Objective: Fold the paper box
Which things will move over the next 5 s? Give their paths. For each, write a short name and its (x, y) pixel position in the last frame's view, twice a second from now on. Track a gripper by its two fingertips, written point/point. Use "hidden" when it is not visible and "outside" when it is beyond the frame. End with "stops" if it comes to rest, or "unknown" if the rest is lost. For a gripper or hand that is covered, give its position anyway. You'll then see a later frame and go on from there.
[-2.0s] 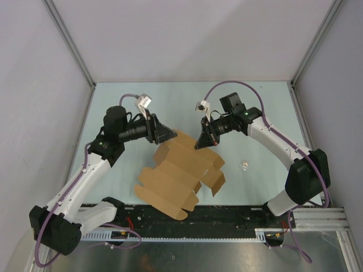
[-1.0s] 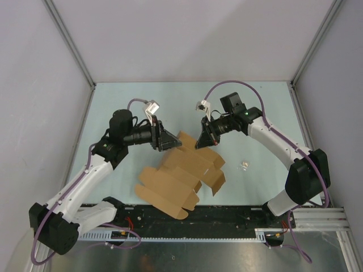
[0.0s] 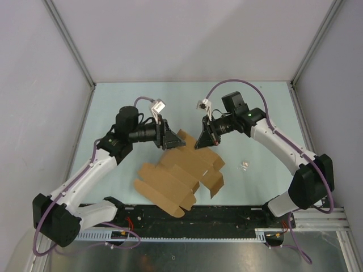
brown cardboard box blank: (179, 173) (180, 174) (188, 173) (190, 174) stops
robot's left gripper: (181, 139)/(186, 143) (181, 138)/(186, 141) (163, 122)/(170, 126) (160, 129)/(167, 131) (156, 135)/(164, 136) (152, 146)/(160, 145) (153, 154)/(160, 153) (153, 154)/(160, 154) (153, 159)/(159, 158) (154, 157)/(160, 157) (157, 152)/(164, 153)
robot's right gripper: (195, 147)/(195, 147) (196, 147)/(196, 147) (202, 147)/(202, 147) (203, 148)/(203, 148) (206, 146)/(206, 146) (204, 145)/(204, 145) (202, 145)/(202, 145) (197, 146)/(197, 146) (196, 150)/(196, 150) (199, 150)/(199, 150) (201, 150)/(201, 150)

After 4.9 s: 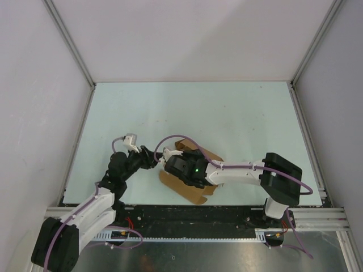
robot's left gripper: (156, 153)/(162, 153) (163, 152)/(171, 156) (165, 151)/(173, 157) (168, 157)/(175, 162) (170, 156)/(177, 162) (172, 162)/(178, 167) (172, 158)/(178, 164) (172, 162)/(178, 167) (172, 161)/(178, 166) (173, 161)/(178, 166) (175, 157)/(180, 162)
robot's right gripper: (200, 149)/(200, 149) (201, 151)/(201, 151) (200, 152)/(200, 152) (204, 155)/(204, 155) (203, 151)/(203, 151) (200, 152)/(200, 152) (199, 155)/(199, 155) stops

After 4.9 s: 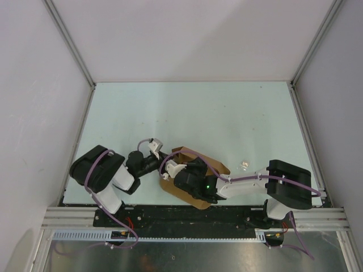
robot's left gripper: (174, 157)/(180, 162) (175, 157)/(180, 162) (167, 155)/(173, 161) (172, 153)/(177, 159) (175, 154)/(179, 160) (176, 154)/(180, 160) (180, 156)/(183, 161) (177, 156)/(182, 162) (177, 157)/(182, 163) (178, 155)/(184, 161) (179, 155)/(184, 160)
robot's right gripper: (199, 157)/(199, 157) (199, 157)/(199, 157) (199, 157)/(199, 157) (199, 157)/(199, 157) (200, 156)/(200, 156) (200, 155)/(200, 155) (198, 158)/(198, 157) (196, 160)/(197, 158) (195, 162)/(196, 159) stops

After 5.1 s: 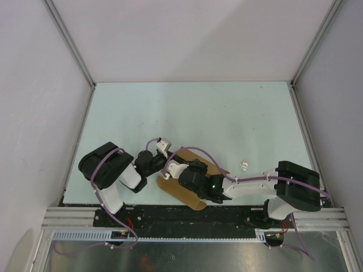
brown cardboard box blank: (191, 178) (191, 178) (191, 178) (191, 178) (191, 178) (191, 178) (191, 178) (189, 179) (186, 179) stops
robot's left gripper: (179, 155)/(185, 159) (178, 154)/(183, 157) (180, 155)/(184, 158) (180, 153)/(184, 155) (182, 154)/(182, 154) (181, 154)/(182, 154) (178, 154)/(184, 157) (175, 157)/(182, 161) (173, 153)/(180, 157) (161, 143)/(169, 146) (162, 145)/(173, 148)
robot's right gripper: (195, 163)/(196, 160) (195, 163)/(196, 160) (195, 163)/(196, 160) (194, 163)/(196, 160) (194, 163)/(196, 160) (194, 164)/(196, 160) (194, 164)/(196, 161) (193, 165)/(195, 161) (185, 168)/(188, 162) (189, 167)/(194, 159) (194, 160)/(202, 152)

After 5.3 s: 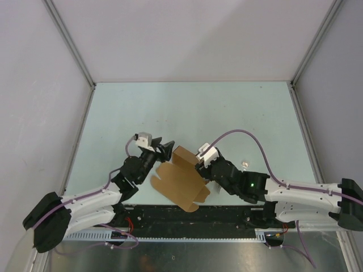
brown cardboard box blank: (183, 178) (183, 178) (183, 178) (183, 179) (183, 179) (183, 180) (183, 180) (184, 180) (184, 180) (186, 178) (189, 172)
robot's left gripper: (162, 138)/(173, 141) (175, 142)/(185, 147) (176, 144)/(184, 148) (177, 147)/(183, 151) (177, 148)/(182, 151) (176, 149)/(182, 153) (175, 149)/(182, 153) (175, 149)/(182, 153) (175, 146)/(182, 151) (170, 138)/(179, 144) (168, 139)/(177, 145)
robot's right gripper: (199, 165)/(209, 156) (203, 166)/(214, 158) (203, 167)/(214, 159) (203, 167)/(214, 159) (203, 167)/(214, 159) (221, 165)/(233, 165) (220, 171)/(231, 169) (219, 178)/(229, 176) (223, 179)/(229, 178) (226, 175)/(226, 175) (227, 158)/(227, 158)

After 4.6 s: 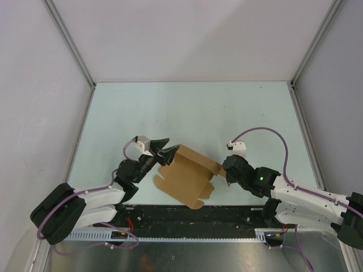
robot's left gripper: (169, 138)/(178, 144) (167, 139)/(176, 145) (162, 138)/(172, 144) (162, 141)/(171, 147) (170, 147)/(177, 153) (196, 176)/(196, 176) (211, 175)/(211, 175) (210, 179)/(210, 179) stops
robot's right gripper: (228, 171)/(228, 171) (225, 154)/(225, 154) (215, 152)/(215, 152) (211, 150)/(214, 147) (218, 147)/(223, 145) (224, 151)/(229, 150) (227, 151)/(232, 151) (226, 151)/(232, 151) (221, 154)/(228, 153) (216, 156)/(222, 154) (216, 154)/(219, 153)

